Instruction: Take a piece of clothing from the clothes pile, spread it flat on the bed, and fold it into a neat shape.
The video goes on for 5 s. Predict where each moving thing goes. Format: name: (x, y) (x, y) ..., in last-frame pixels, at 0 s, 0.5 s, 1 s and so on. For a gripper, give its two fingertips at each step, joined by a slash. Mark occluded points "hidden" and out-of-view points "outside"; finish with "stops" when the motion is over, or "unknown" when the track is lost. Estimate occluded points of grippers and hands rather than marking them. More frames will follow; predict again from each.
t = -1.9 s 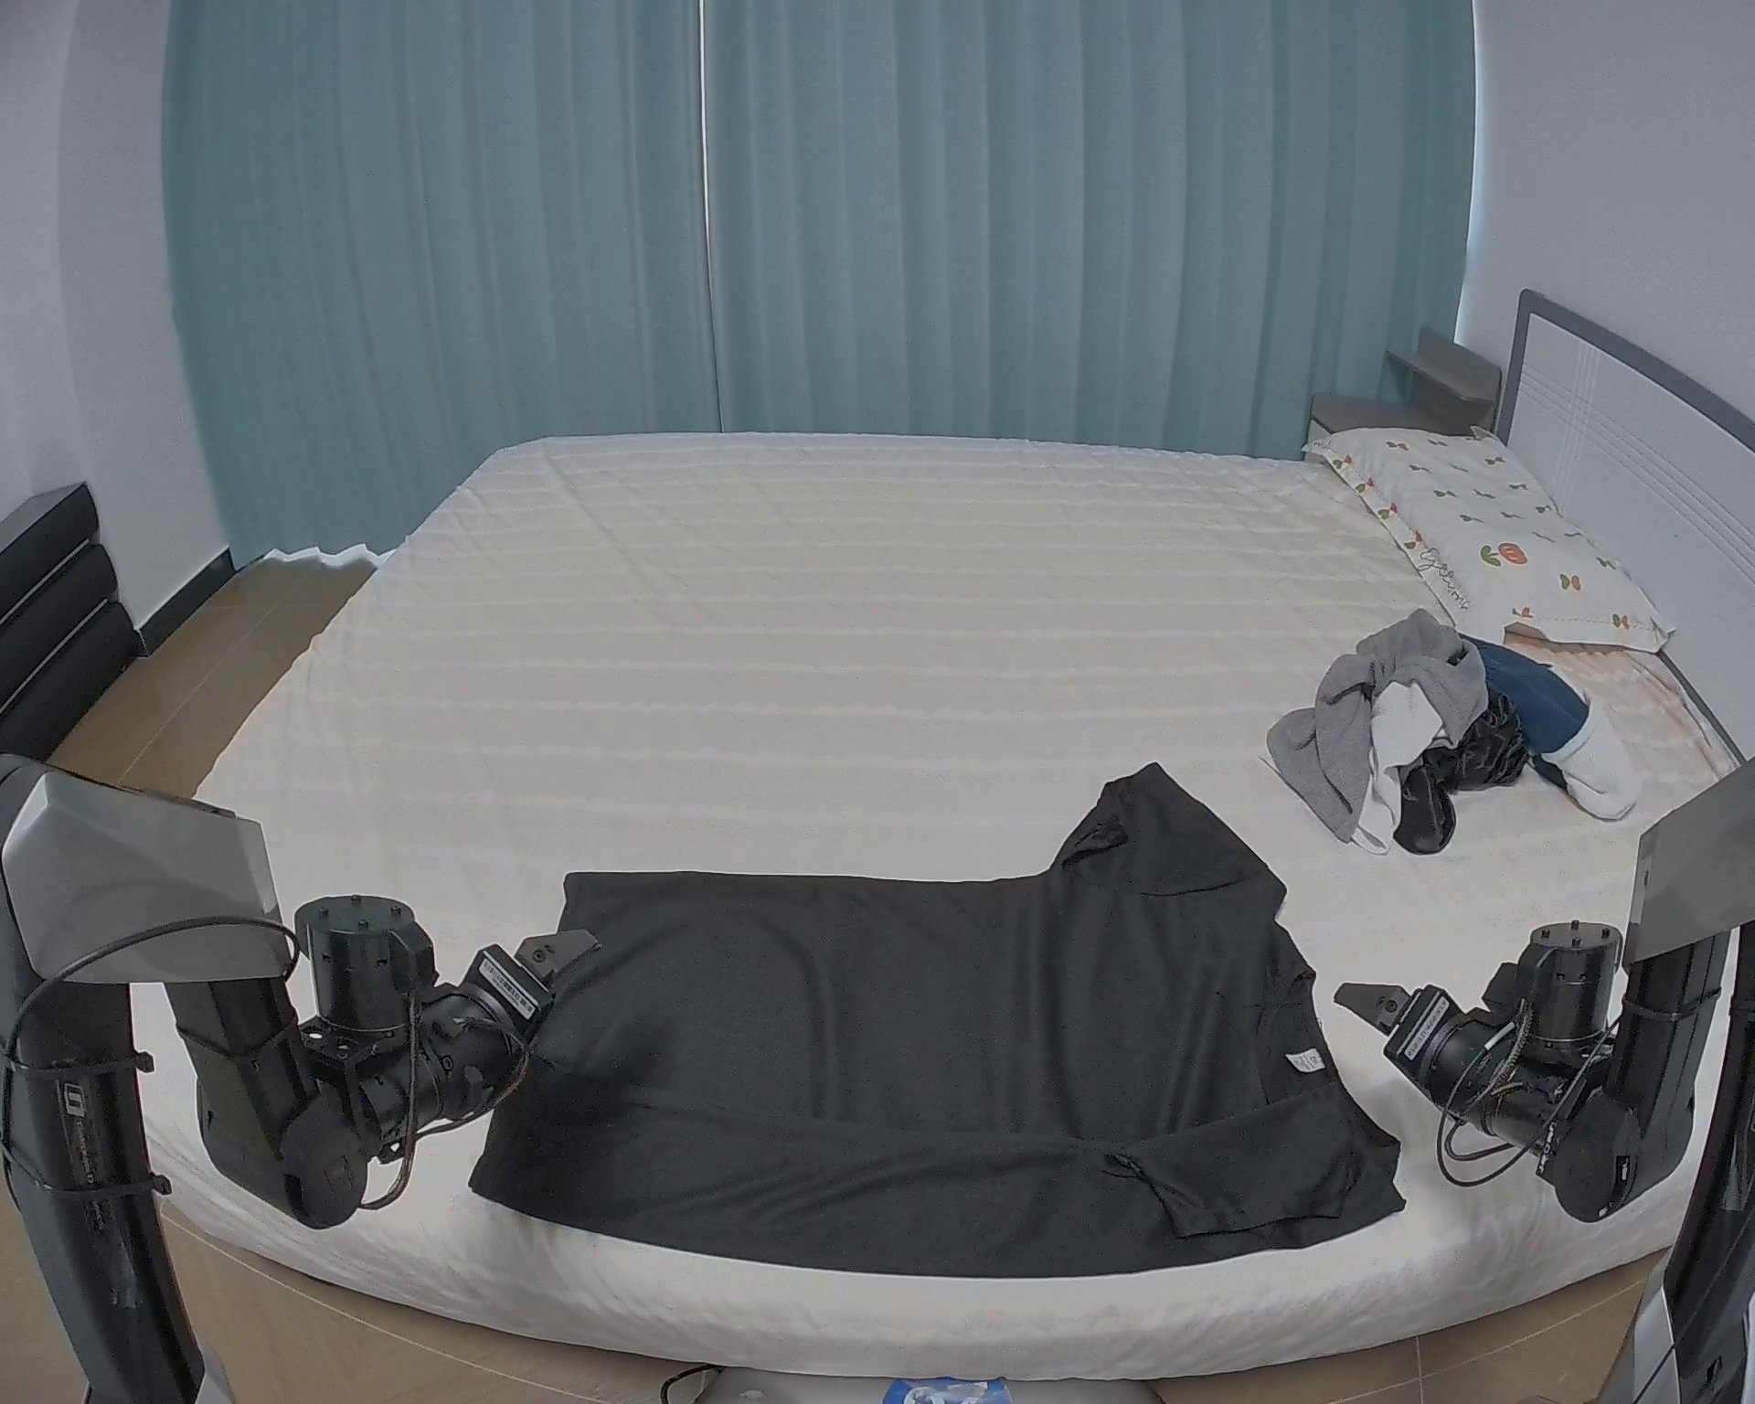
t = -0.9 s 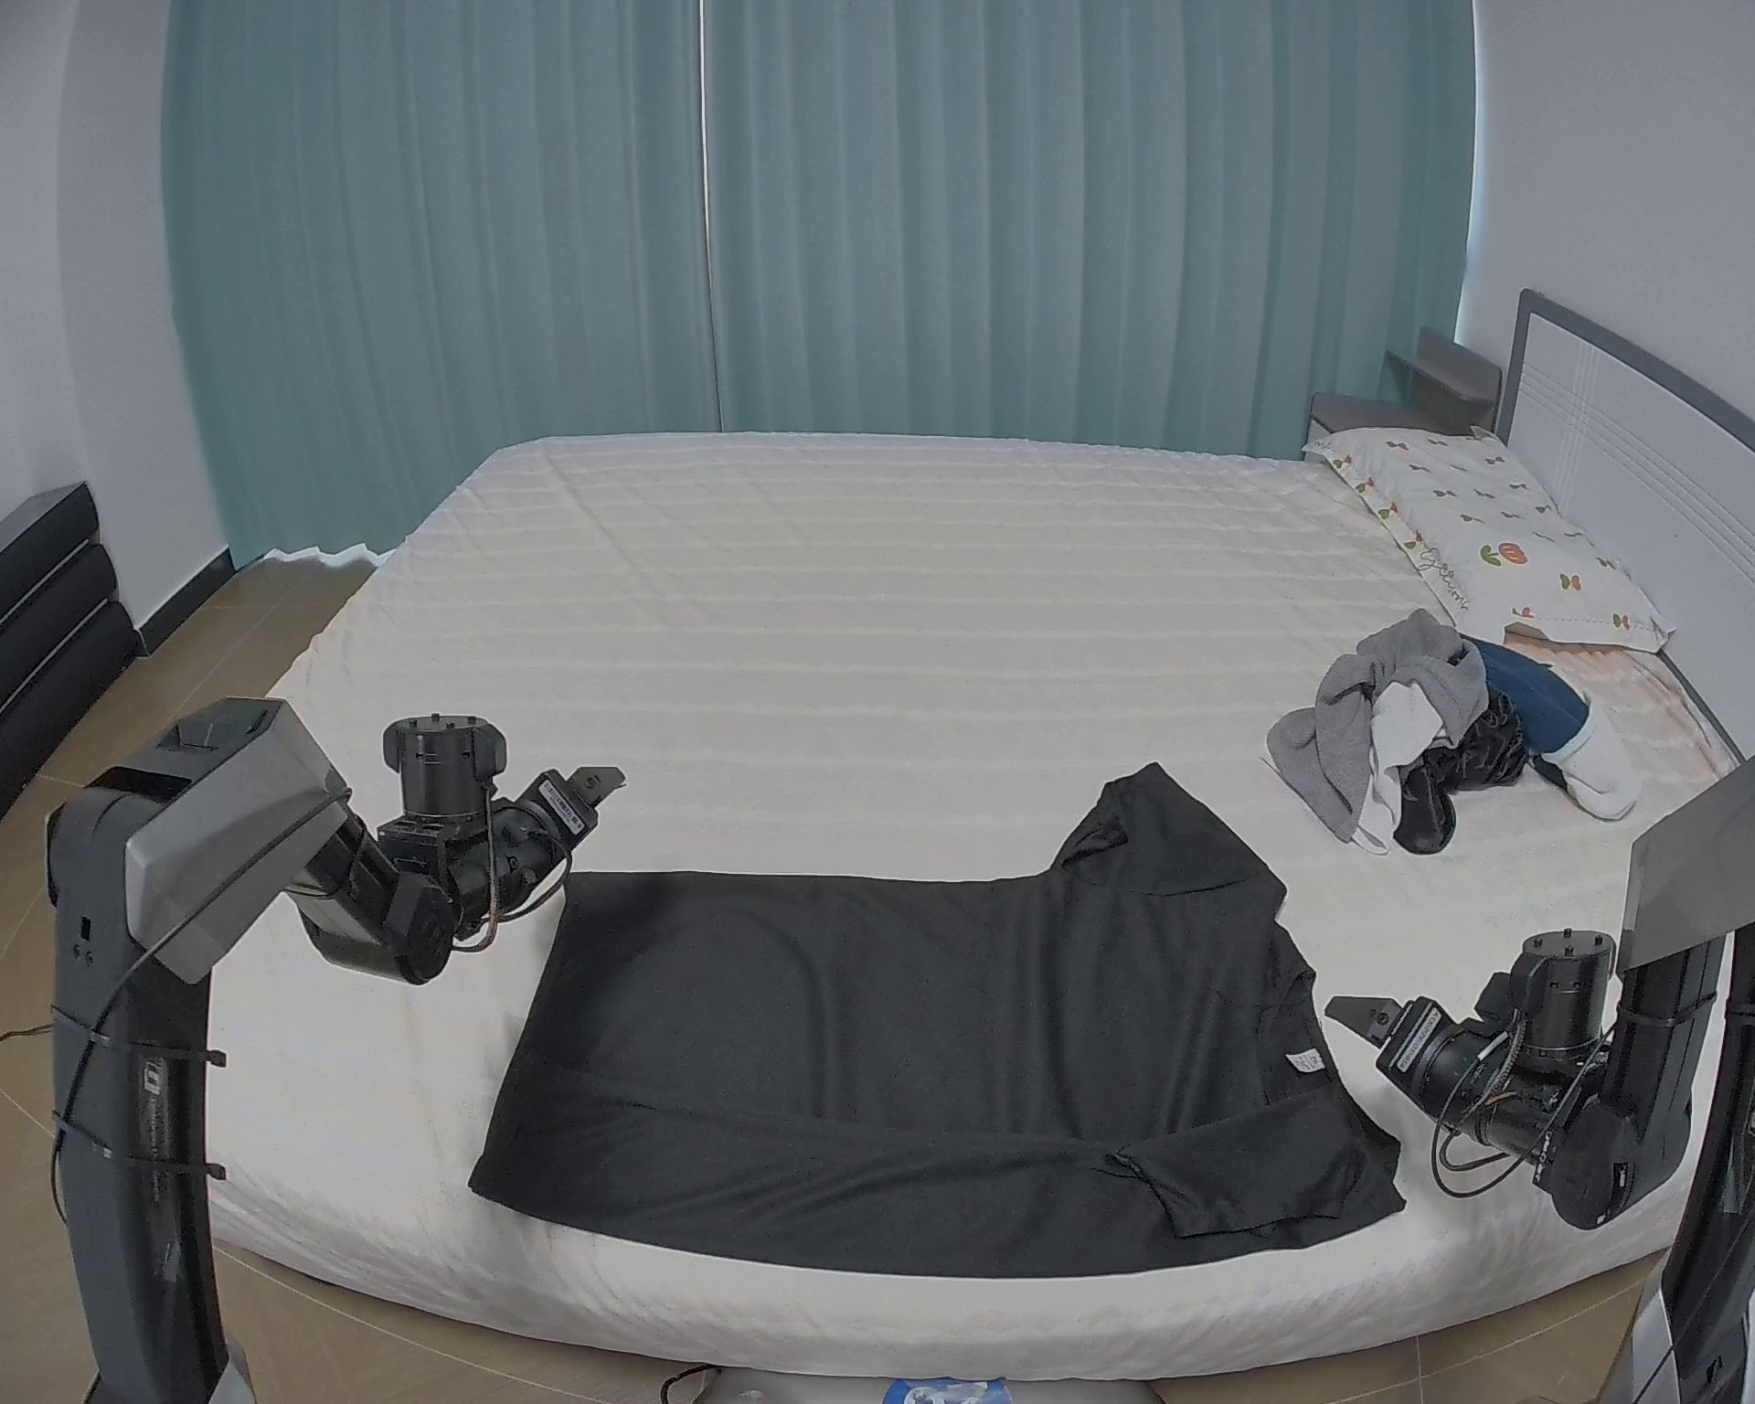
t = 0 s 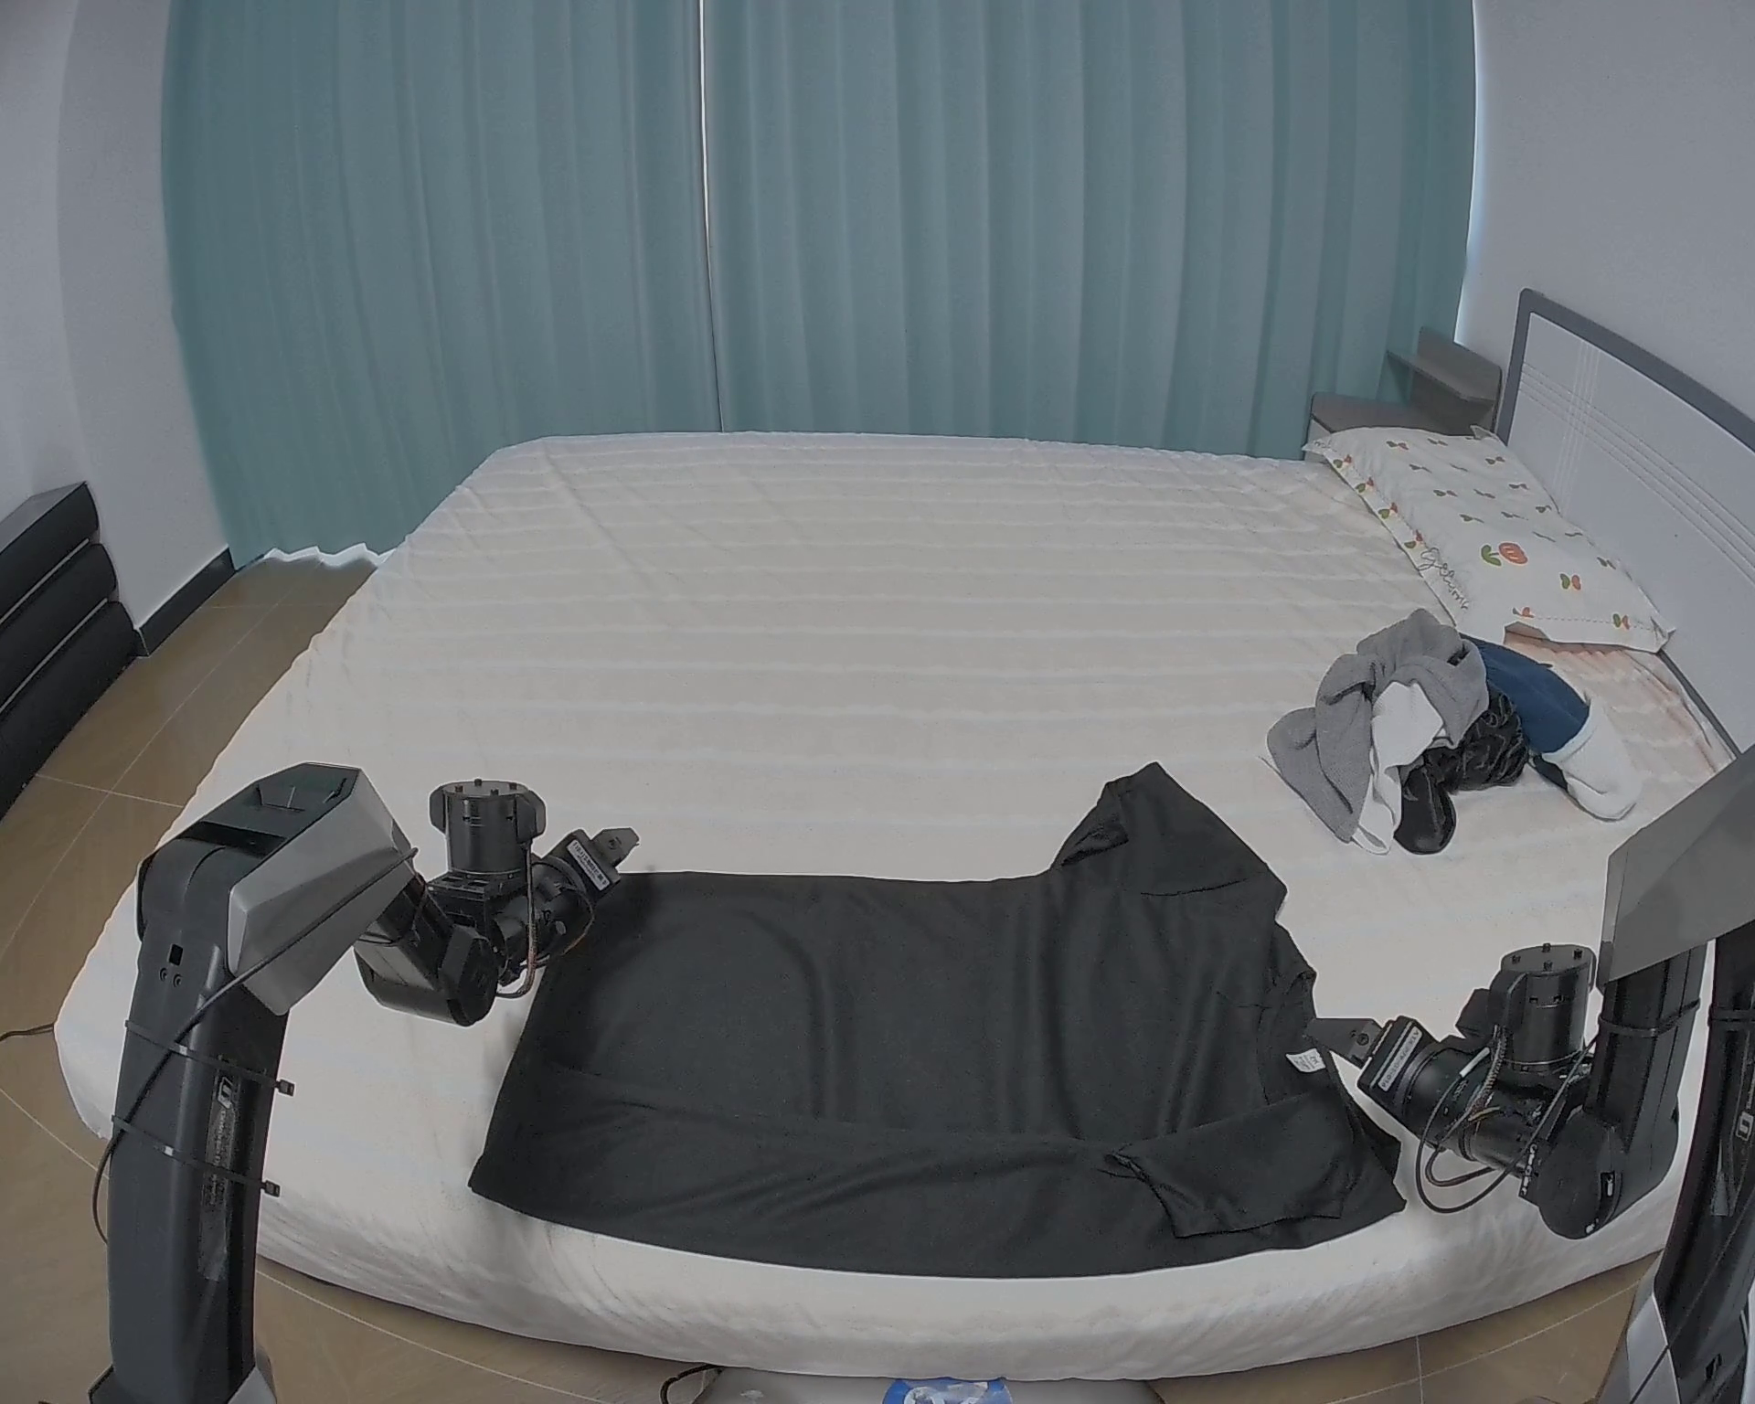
robot's left gripper: (563, 898)/(632, 837) (590, 868)/(594, 865) (586, 866)/(590, 863) (584, 871)/(588, 868) (584, 874)/(588, 870) (583, 873)/(587, 869) (566, 859)/(570, 855) (533, 836)/(537, 832) (529, 835)/(532, 831) (522, 823)/(525, 819) (530, 835)/(534, 831)
robot's right gripper: (1317, 1017)/(1384, 1075) (1321, 997)/(1387, 1057) (1267, 897)/(1339, 955) (1219, 788)/(1295, 844) (1198, 788)/(1274, 831) (1217, 819)/(1256, 842) (1248, 801)/(1252, 803) (1246, 789)/(1250, 792) (1252, 799)/(1255, 801) (1291, 783)/(1294, 786) (1297, 816)/(1300, 819)

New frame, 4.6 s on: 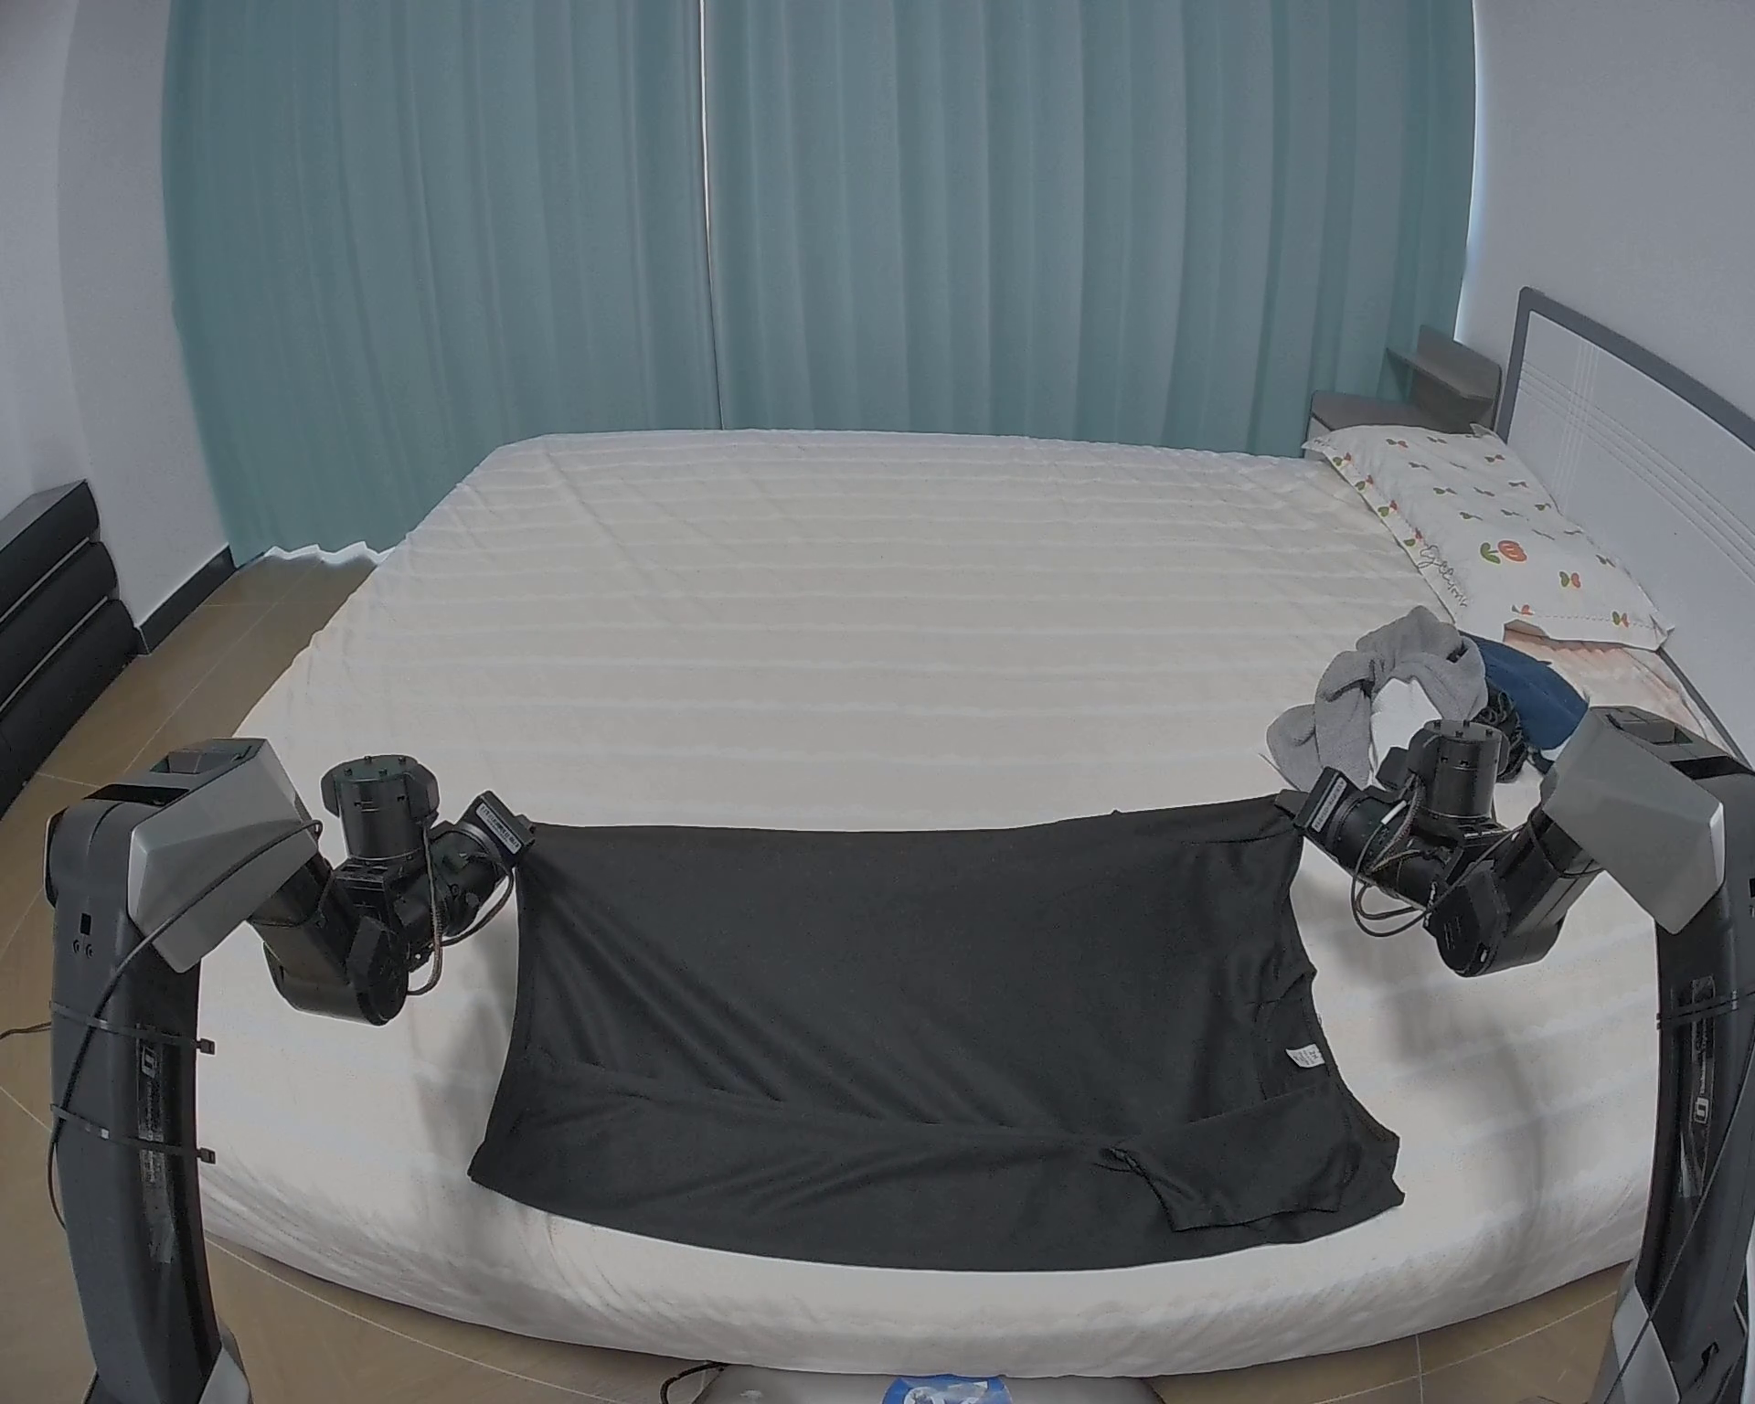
black t-shirt: (930, 1037) (928, 1043) (927, 1050) (930, 1056) (930, 1064) (935, 1091) (939, 1108) stops
robot's left gripper: (519, 825)/(523, 822) (532, 837)/(535, 833) (518, 838)/(521, 834) (533, 840)/(537, 837) (522, 862)/(525, 858) (507, 926)/(511, 924) (512, 1028)/(517, 1027) (467, 1039)/(557, 1015) (470, 986)/(532, 909) (487, 986)/(545, 897) (496, 1061)/(570, 988)
robot's right gripper: (1291, 787)/(1294, 790) (1300, 820)/(1304, 823) (1295, 811)/(1298, 813) (1274, 820)/(1277, 822) (1294, 846)/(1297, 848) (1317, 937)/(1320, 939) (1323, 1012)/(1361, 1022) (1317, 969)/(1391, 1006) (1348, 938)/(1411, 999) (1293, 968)/(1360, 1026) (1298, 996)/(1364, 1052)

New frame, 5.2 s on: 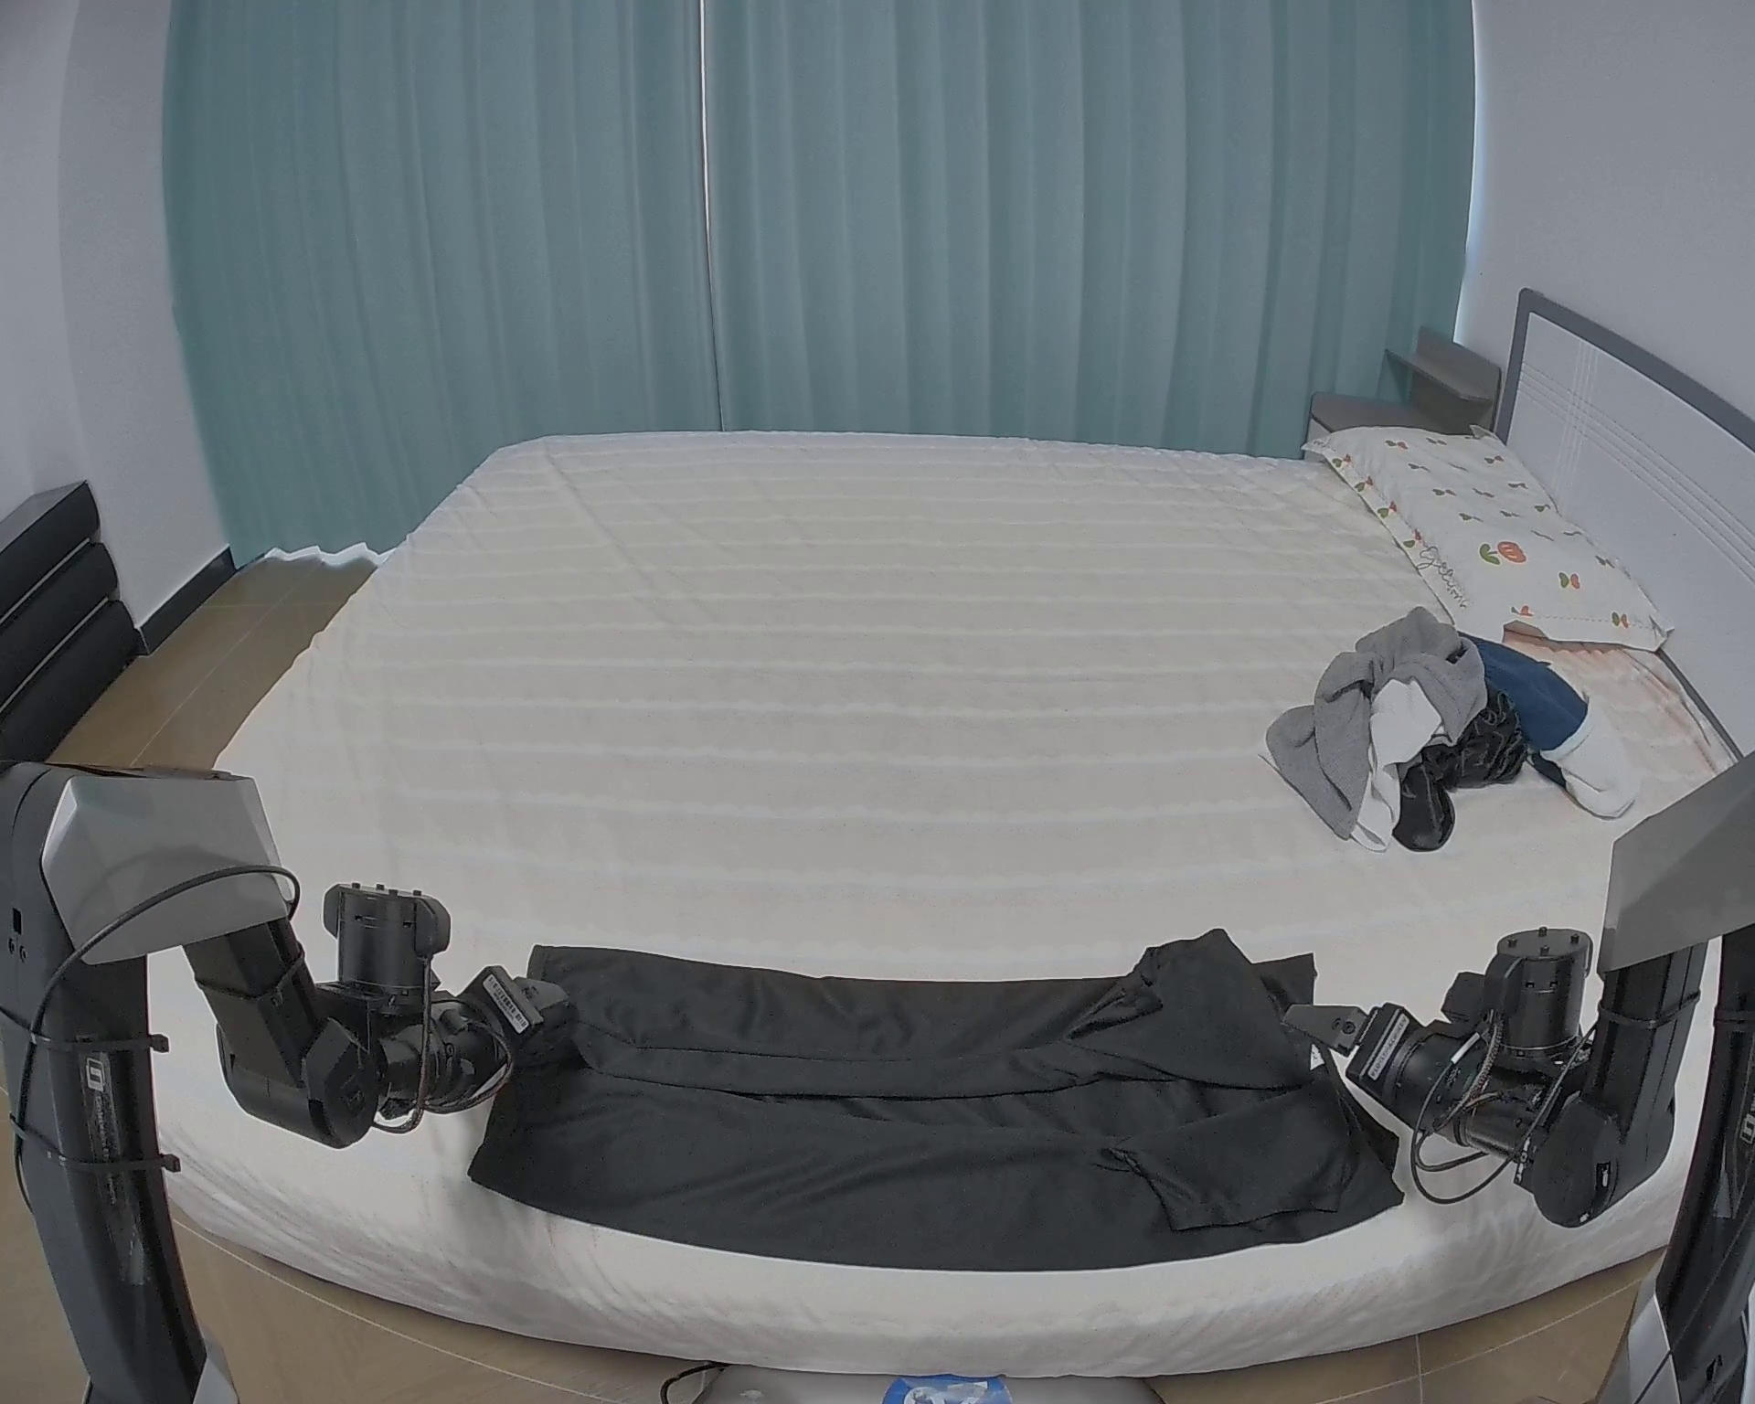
robot's left gripper: (500, 1052)/(560, 994) (493, 1026)/(498, 1023) (487, 1033)/(492, 1030) (490, 1034)/(495, 1031) (491, 1035)/(496, 1032) (491, 1035)/(495, 1032) (489, 1035)/(494, 1032) (496, 1055)/(501, 1052) (479, 1077)/(538, 1044) (490, 1051)/(553, 966) (490, 1006)/(541, 917)
robot's right gripper: (1296, 1003)/(1363, 1058) (1294, 1002)/(1361, 1057) (1273, 975)/(1340, 1030) (1258, 984)/(1327, 1036) (1241, 1004)/(1313, 1051) (1287, 1030)/(1291, 1032) (1321, 1026)/(1325, 1029) (1337, 1044)/(1342, 1047) (1302, 1029)/(1366, 1060) (1240, 982)/(1322, 1025) (1149, 956)/(1239, 1001)

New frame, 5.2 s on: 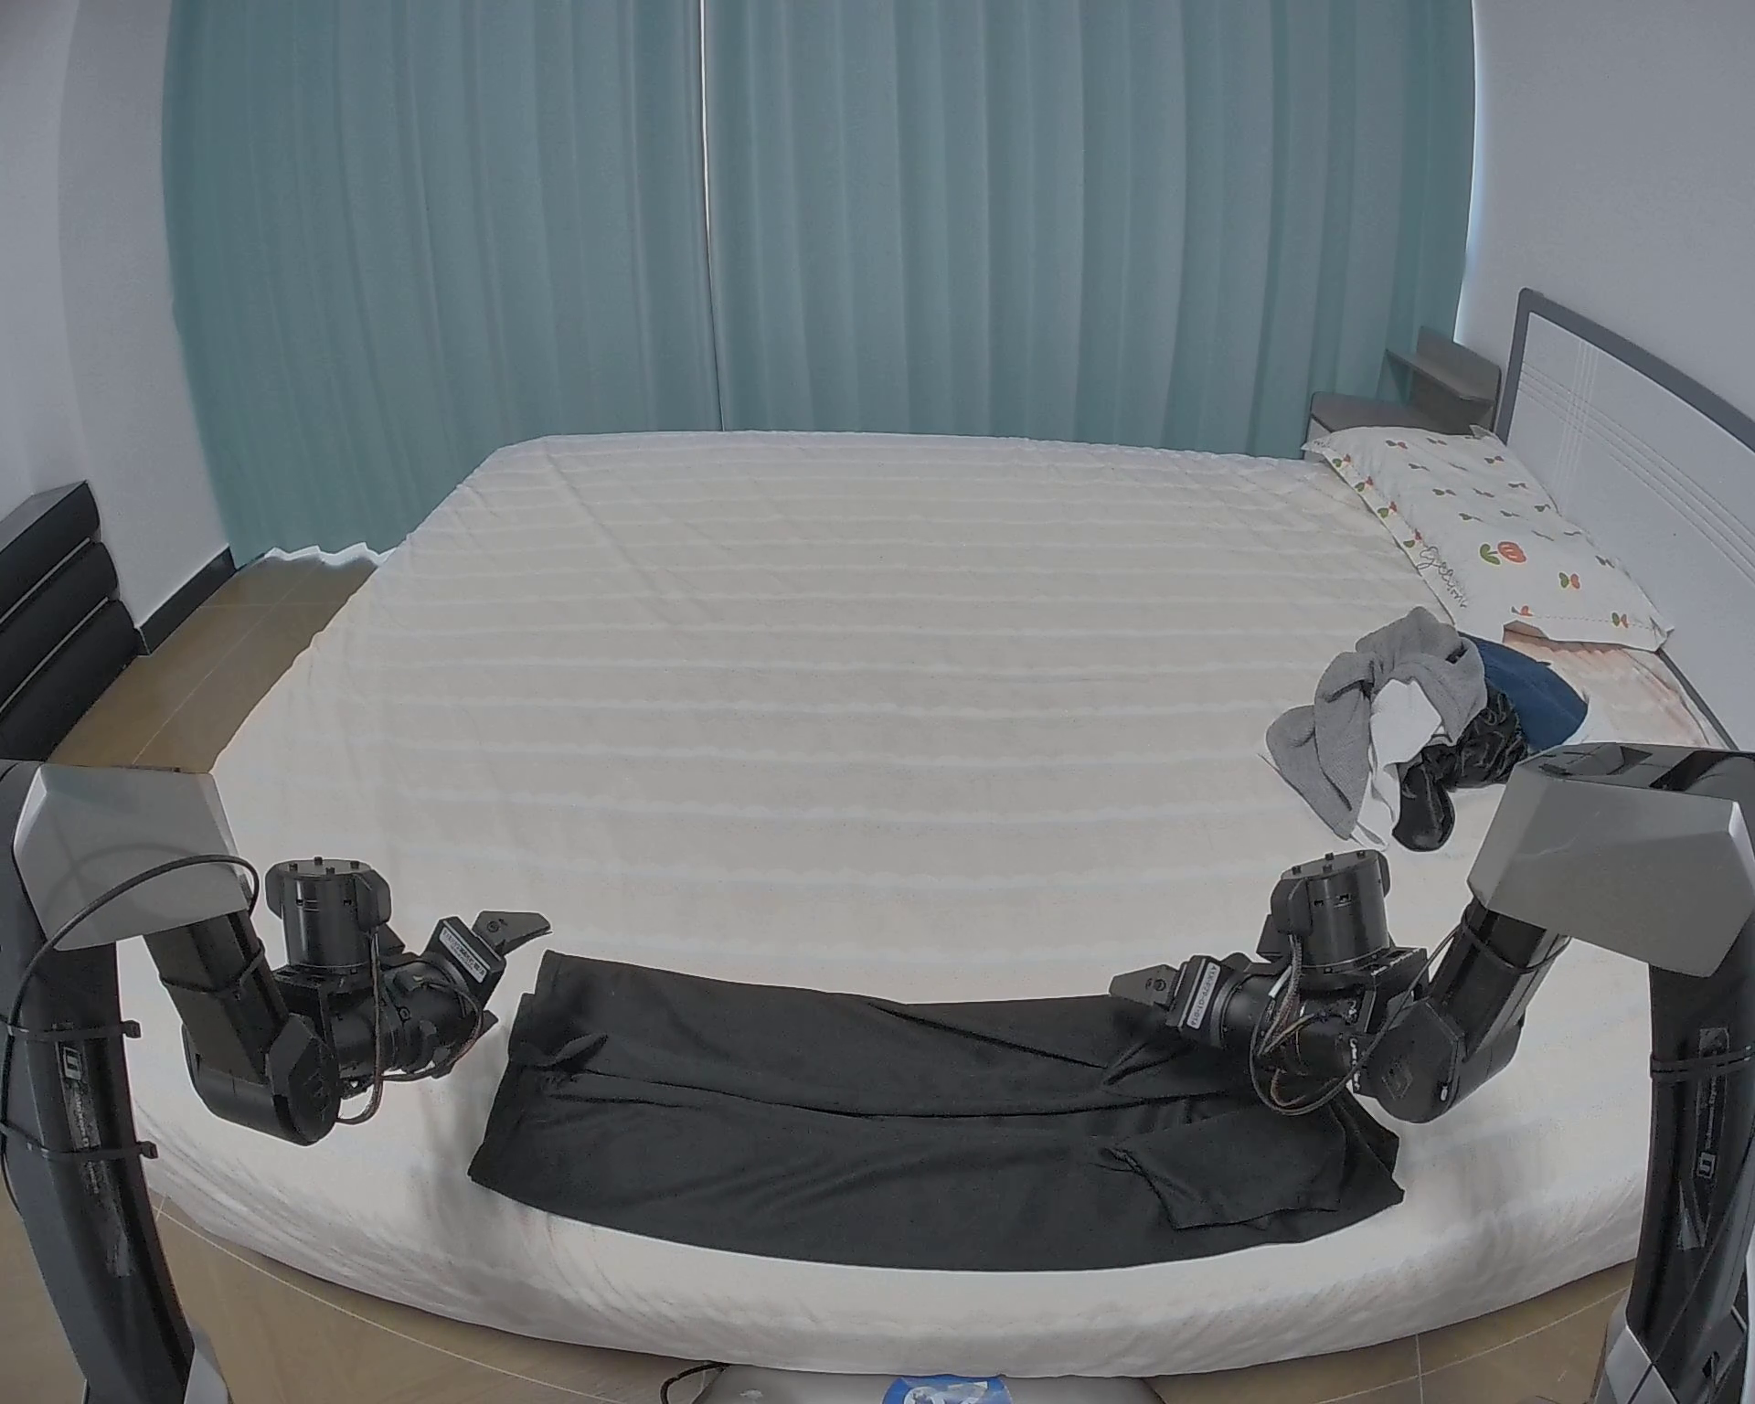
robot's right gripper: (1121, 972)/(1212, 1013) (1096, 990)/(1190, 1028) (1062, 942)/(1157, 988) (1075, 896)/(1166, 952) (1079, 987)/(1183, 1016) (1004, 972)/(1104, 1010) (1089, 899)/(1180, 957) (1235, 956)/(1319, 1014) (1246, 964)/(1329, 1005) (1290, 1021)/(1295, 1022) (1317, 1029)/(1321, 1031)

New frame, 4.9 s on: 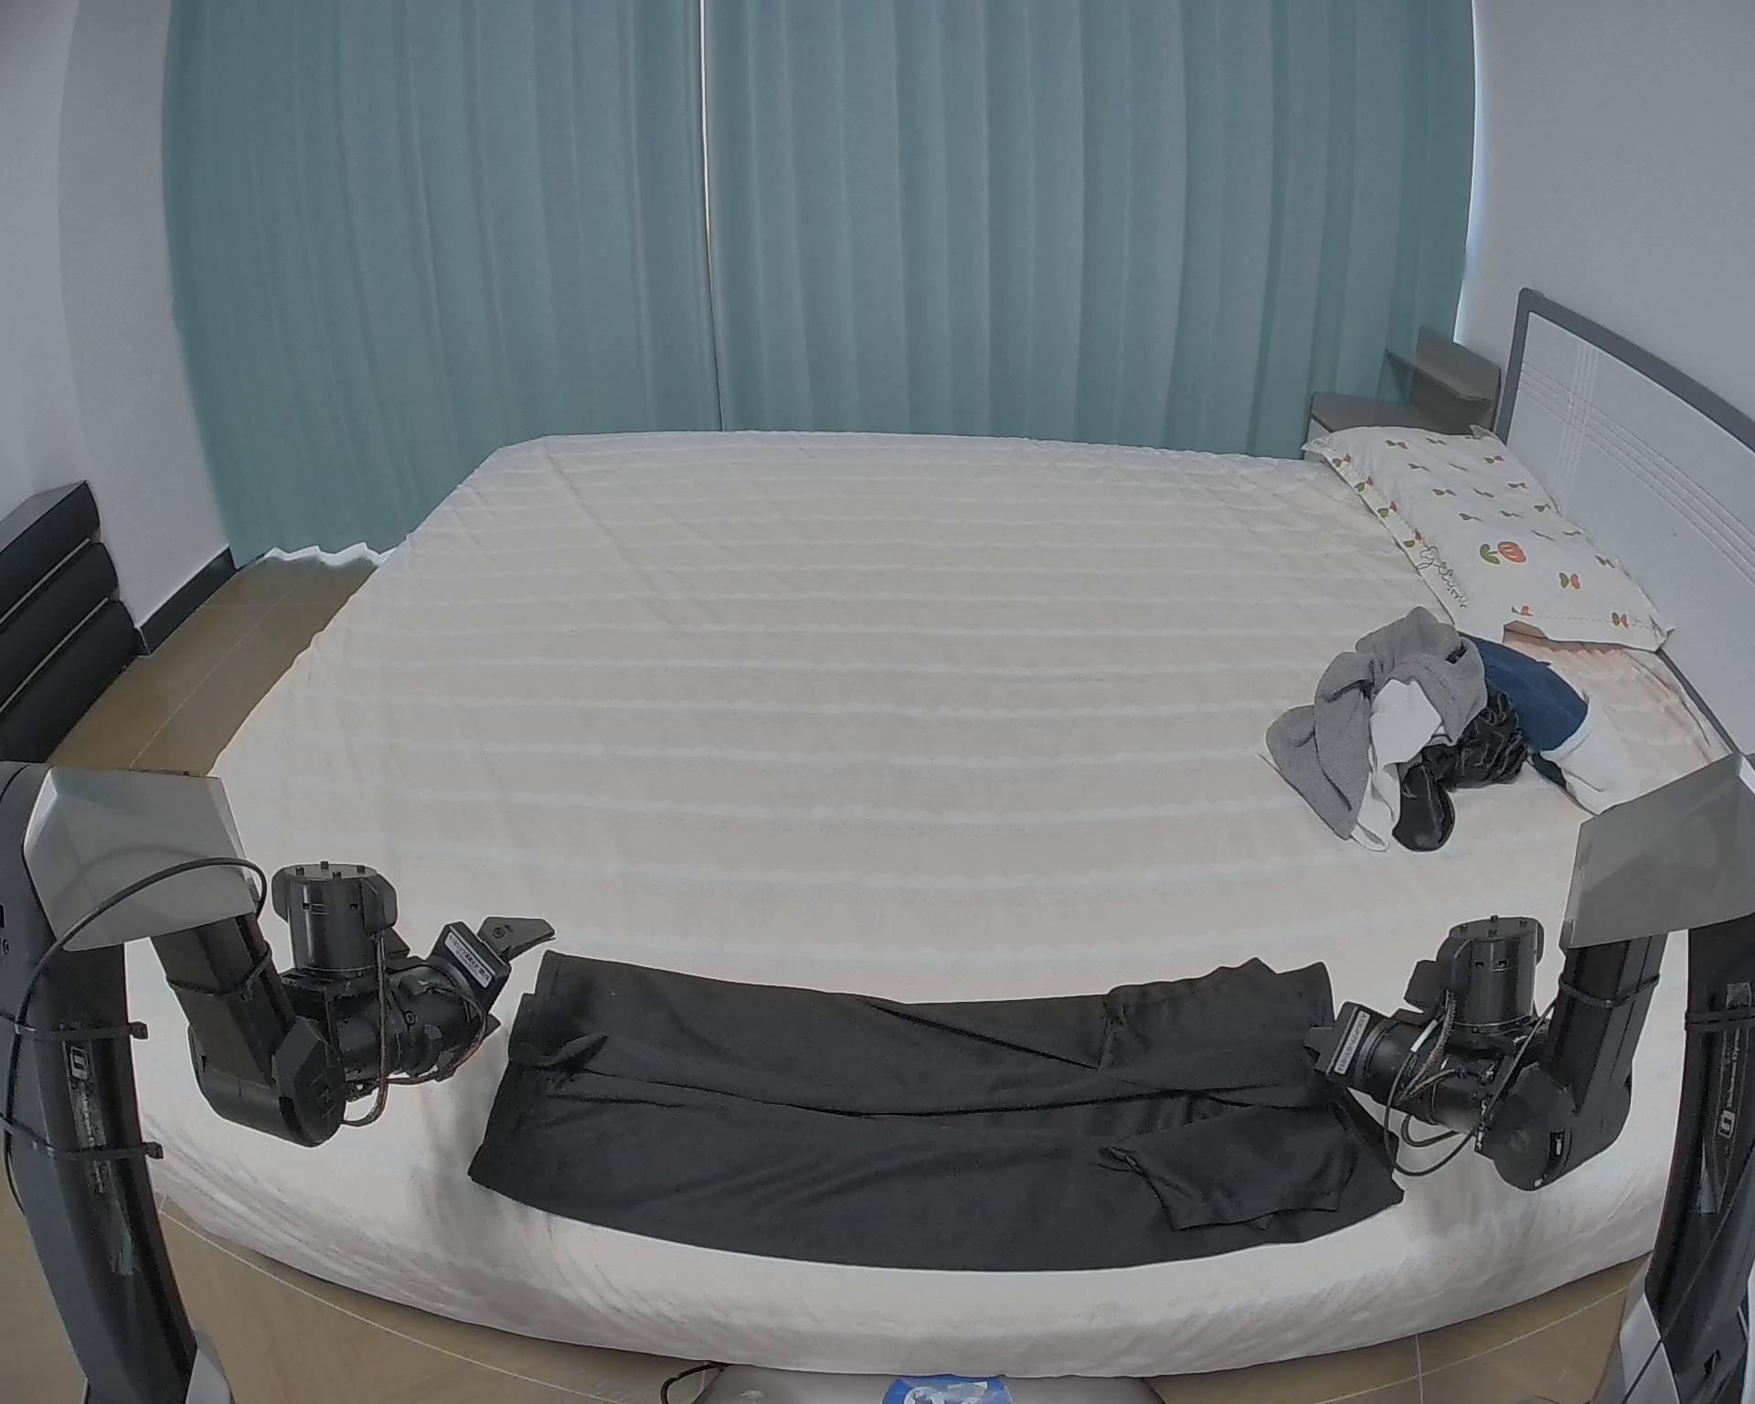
robot's left gripper: (495, 1015)/(548, 928) (491, 1026)/(552, 948) (504, 1048)/(579, 978) (527, 1013)/(535, 1007) (511, 979)/(515, 975) (502, 945)/(506, 940) (498, 933)/(502, 928) (498, 933)/(502, 929) (497, 923)/(501, 919) (481, 897)/(484, 893) (485, 912)/(488, 907)
robot's right gripper: (1315, 1024)/(1319, 1026) (1285, 1019)/(1356, 1047) (1297, 991)/(1375, 1034) (1298, 993)/(1378, 1034) (1266, 1031)/(1349, 1078) (1241, 1040)/(1324, 1102) (1255, 1023)/(1337, 1090) (1269, 1030)/(1314, 1068) (1313, 976)/(1317, 981) (1322, 952)/(1326, 956) (1252, 996)/(1329, 1072)

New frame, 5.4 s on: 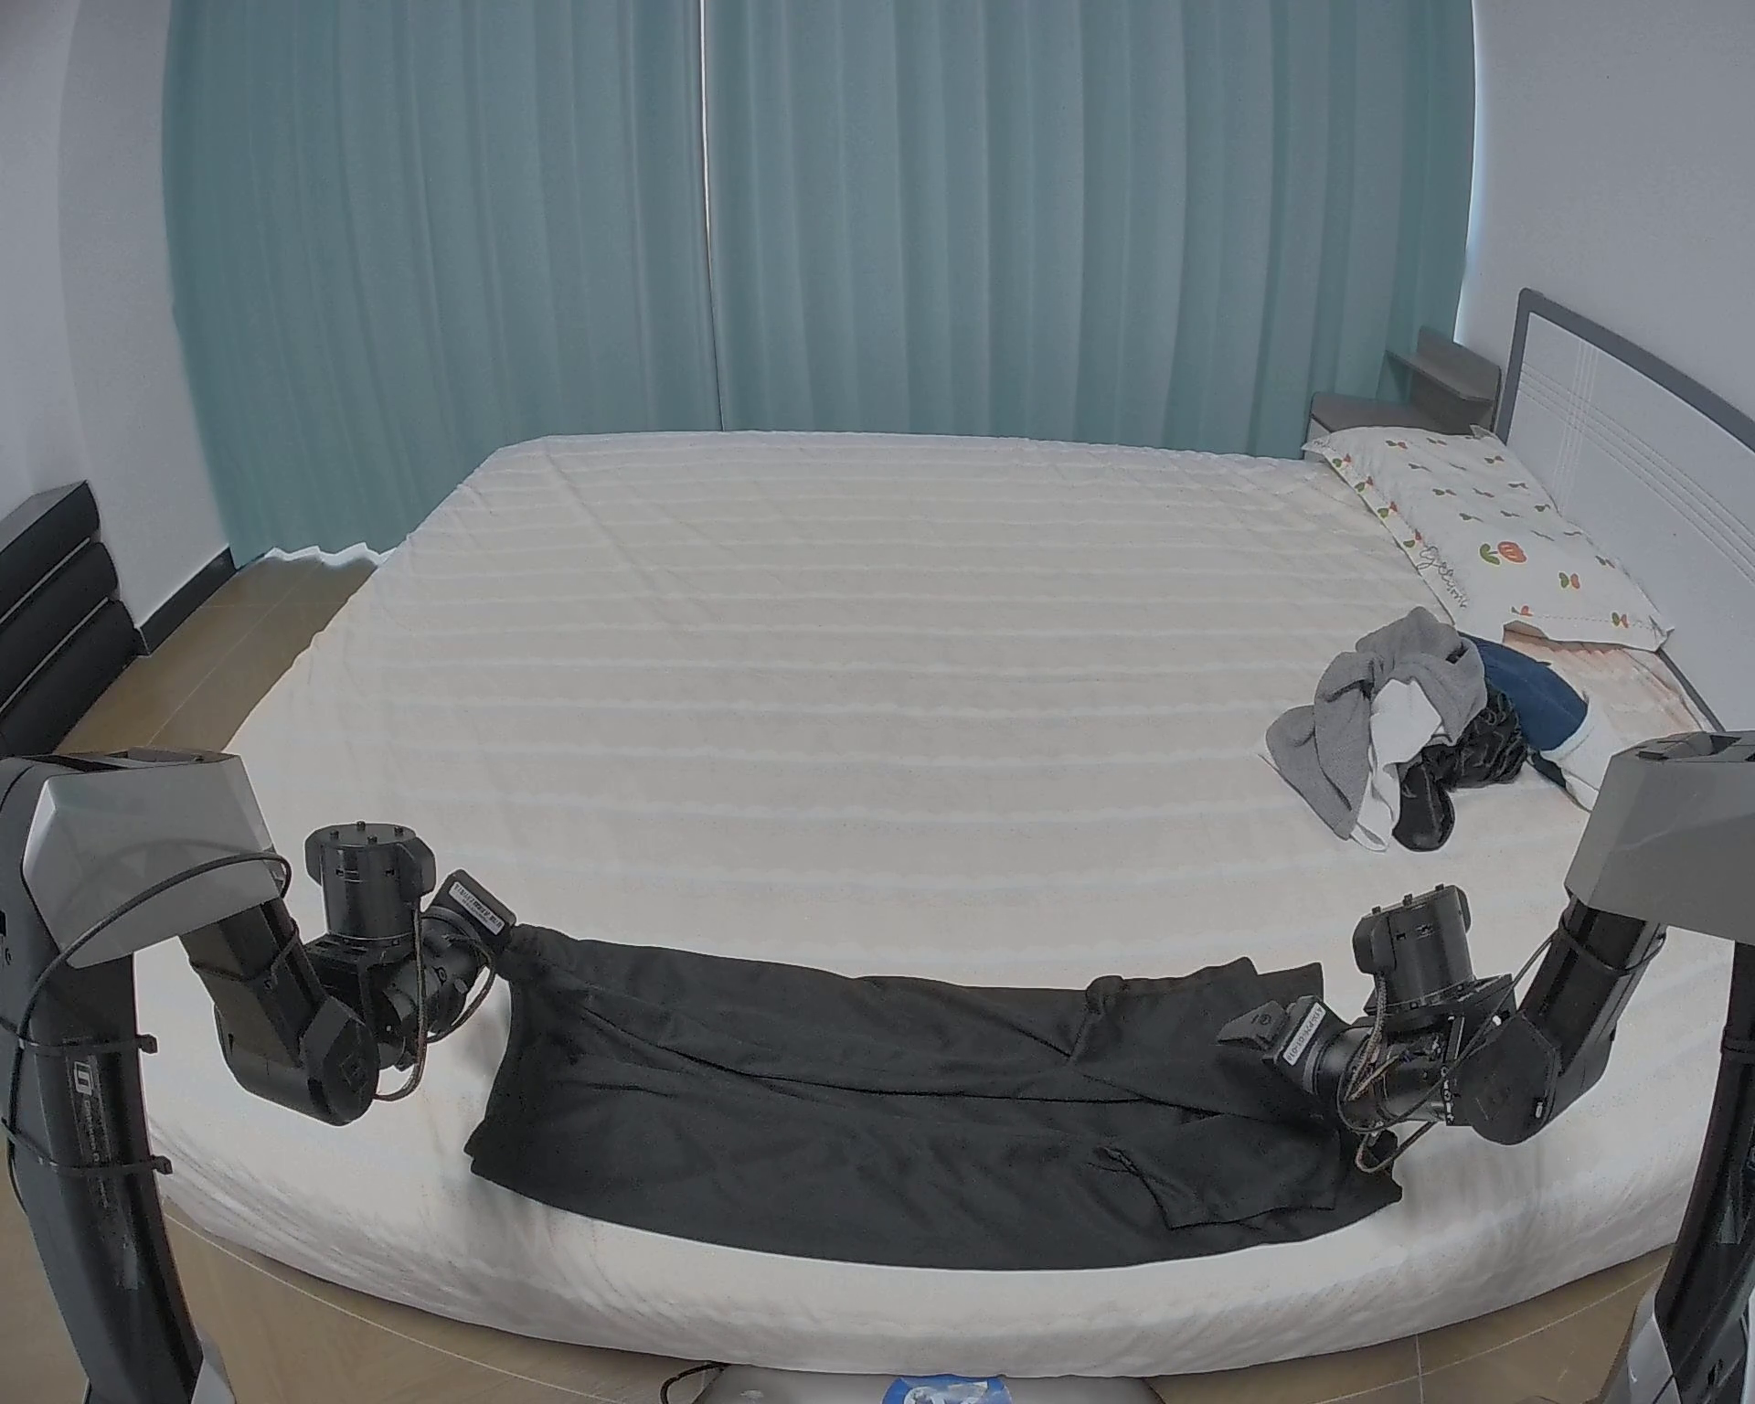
robot's left gripper: (487, 918)/(490, 913) (487, 921)/(490, 916) (486, 933)/(490, 928) (484, 942)/(488, 938) (481, 942)/(485, 938) (488, 1012)/(493, 1009) (487, 1047)/(513, 1035) (449, 1040)/(539, 991) (495, 1034)/(579, 989) (510, 1051)/(601, 1012) (511, 1062)/(591, 1040)
robot's right gripper: (1229, 1024)/(1310, 1096) (1222, 1052)/(1306, 1120) (1276, 1054)/(1280, 1058) (1306, 915)/(1310, 920) (1321, 961)/(1324, 966) (1317, 1029)/(1321, 1032) (1293, 1049)/(1335, 1073) (1293, 1008)/(1379, 1061) stops

